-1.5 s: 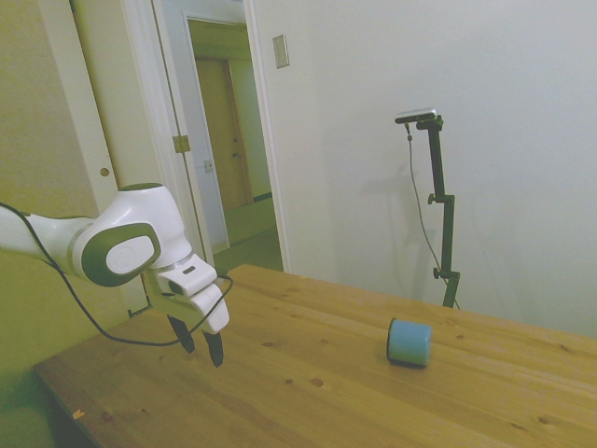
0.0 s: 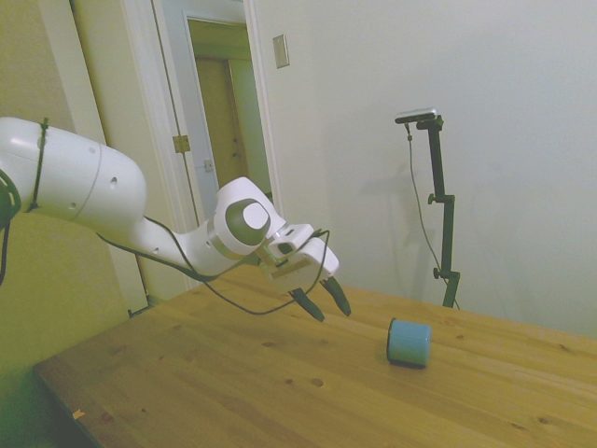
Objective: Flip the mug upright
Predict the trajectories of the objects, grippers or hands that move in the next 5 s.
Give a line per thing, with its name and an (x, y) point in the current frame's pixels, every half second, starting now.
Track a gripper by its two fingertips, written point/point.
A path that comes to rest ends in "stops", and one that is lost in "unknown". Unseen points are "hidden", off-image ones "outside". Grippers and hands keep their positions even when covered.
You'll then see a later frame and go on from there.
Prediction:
blue enamel mug: (409, 343) (409, 343) (409, 343) (409, 343) (409, 343) (409, 343) (413, 343) (416, 343) (410, 331) (389, 301) (346, 299)
gripper: (357, 314)/(332, 320) (387, 308)/(361, 320) (396, 310)/(374, 327) (406, 314)/(385, 331) (419, 313)/(399, 331) (422, 313)/(402, 332) (421, 316)/(404, 332) (416, 319)/(406, 329) (407, 318)/(405, 319) (387, 280)/(387, 280) (341, 284)/(341, 284)

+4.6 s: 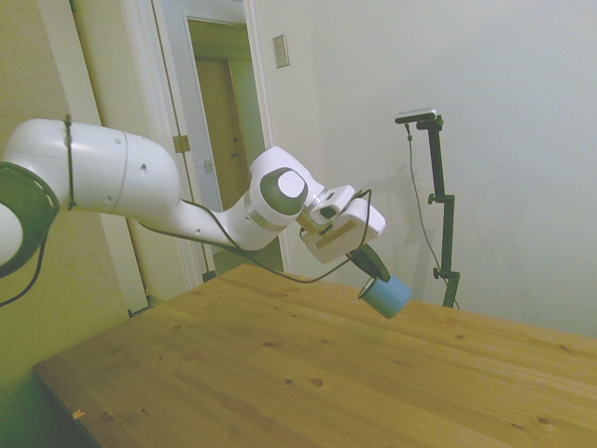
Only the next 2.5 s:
blue enamel mug: (385, 295) (336, 300) (298, 314) (292, 329) stops
gripper: (379, 276)/(379, 276) (335, 287)/(335, 287) (304, 306)/(304, 306) (306, 322)/(306, 322) (307, 322)/(307, 322) (314, 313)/(306, 310)

